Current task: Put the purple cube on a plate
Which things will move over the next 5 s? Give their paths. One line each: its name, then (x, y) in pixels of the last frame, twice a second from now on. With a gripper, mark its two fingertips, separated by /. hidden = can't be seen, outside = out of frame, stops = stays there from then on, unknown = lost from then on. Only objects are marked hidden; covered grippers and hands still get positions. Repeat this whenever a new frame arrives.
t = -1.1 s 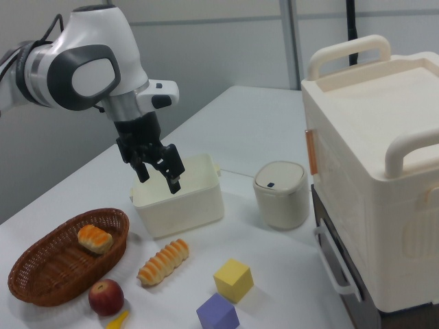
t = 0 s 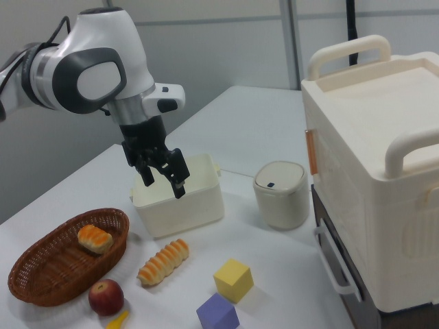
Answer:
gripper: (180, 196)/(152, 185) (182, 207)/(153, 196) (203, 241)/(174, 228) (216, 276)/(186, 260) (217, 307)/(187, 290) (219, 321)/(190, 304) (231, 328)/(202, 311) (230, 321)/(212, 311) outside/(230, 319) outside outside

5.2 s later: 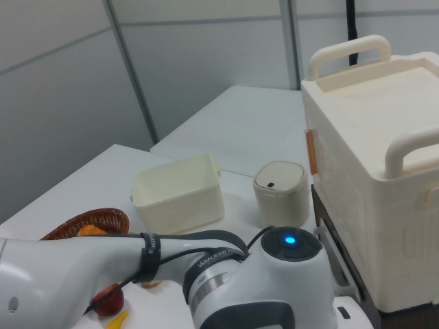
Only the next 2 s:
gripper: outside outside outside (248, 267)/(215, 253) (188, 217)/(160, 207)

